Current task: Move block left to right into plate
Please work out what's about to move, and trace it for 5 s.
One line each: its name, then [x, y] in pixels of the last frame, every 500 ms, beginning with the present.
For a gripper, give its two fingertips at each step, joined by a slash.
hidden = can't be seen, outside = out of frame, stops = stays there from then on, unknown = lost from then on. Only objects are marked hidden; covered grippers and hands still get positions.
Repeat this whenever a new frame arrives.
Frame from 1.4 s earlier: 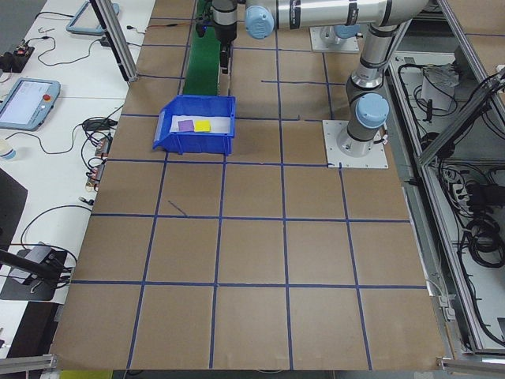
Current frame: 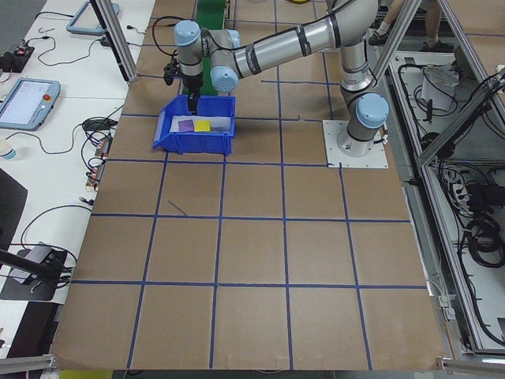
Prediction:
yellow block: [202, 126] [202, 126] [202, 126] [201, 125] [198, 118] [195, 111] [194, 88] [193, 76] [197, 77] [203, 82] [203, 79]
robot's left gripper: [194, 114]/[197, 99] [195, 122]/[198, 107] [197, 128]/[199, 113] [199, 131]/[201, 116] [202, 128]/[202, 125] [194, 117]/[194, 114] [195, 87]/[195, 84] [192, 71]/[192, 67] [196, 80]/[197, 72] [201, 86]/[203, 71] [198, 78]/[200, 62]

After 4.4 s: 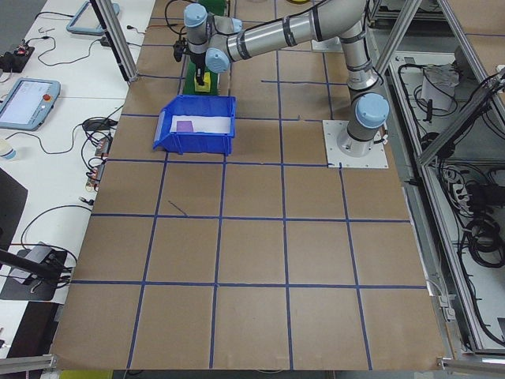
yellow block: [203, 82] [203, 79] [203, 76] [203, 71] [204, 66] [204, 61] [205, 56] [205, 52] [206, 48] hidden hidden
purple block: [185, 127] [185, 127] [185, 127] [185, 127] [185, 127] [185, 127] [185, 127] [184, 127] [182, 124] [187, 107] [195, 84]
robot's left gripper: [201, 86]/[203, 71] [199, 80]/[201, 64] [187, 87]/[191, 72] [180, 112]/[185, 97] [182, 123]/[186, 108] [181, 129]/[184, 114] [180, 130]/[184, 115] [181, 131]/[182, 123] [177, 126]/[178, 119] [181, 89]/[182, 82] [195, 72]/[194, 62]

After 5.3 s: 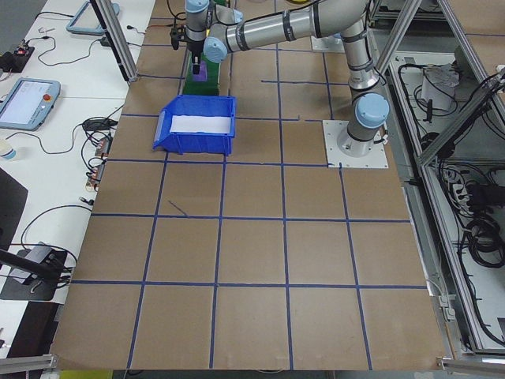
yellow block: hidden hidden hidden [208, 25] hidden hidden hidden [211, 11] [211, 8] [211, 6] hidden
purple block: [200, 72] [206, 75] [207, 72] [207, 67] [208, 62] [208, 58] [209, 54] [209, 49] [210, 45] [211, 41] [211, 37]
robot's left gripper: [199, 78]/[199, 65] [202, 80]/[202, 65] [199, 73]/[199, 57] [193, 80]/[196, 66] [192, 81]/[196, 67] [206, 84]/[209, 70] [223, 78]/[225, 64] [229, 75]/[231, 60] stops
robot's right gripper: outside outside outside outside outside outside outside [207, 2]/outside [207, 5]/[208, 2] [213, 9]/[212, 8] outside

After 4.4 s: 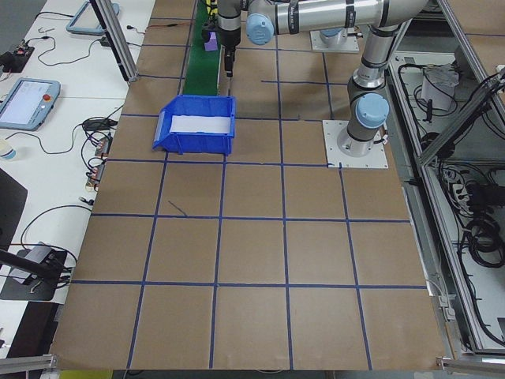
purple block: [211, 42] [211, 38] [211, 33] [211, 29] [212, 25] [212, 21] [212, 17] [213, 14] [214, 10] [214, 6] [215, 2]
robot's right gripper: [212, 10]/[212, 8] [219, 2]/[218, 0] outside outside outside outside outside outside outside outside outside

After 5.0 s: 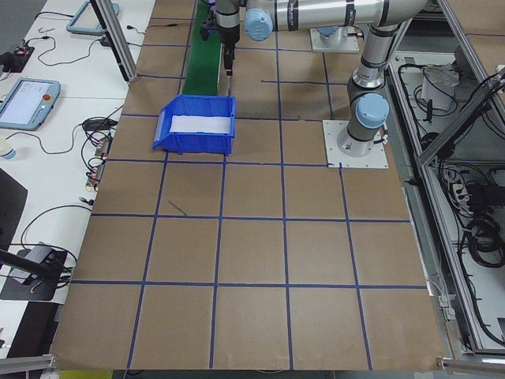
robot's right gripper: outside [209, 2]/outside [216, 6]/[216, 3] [219, 2]/outside outside outside outside outside outside outside outside

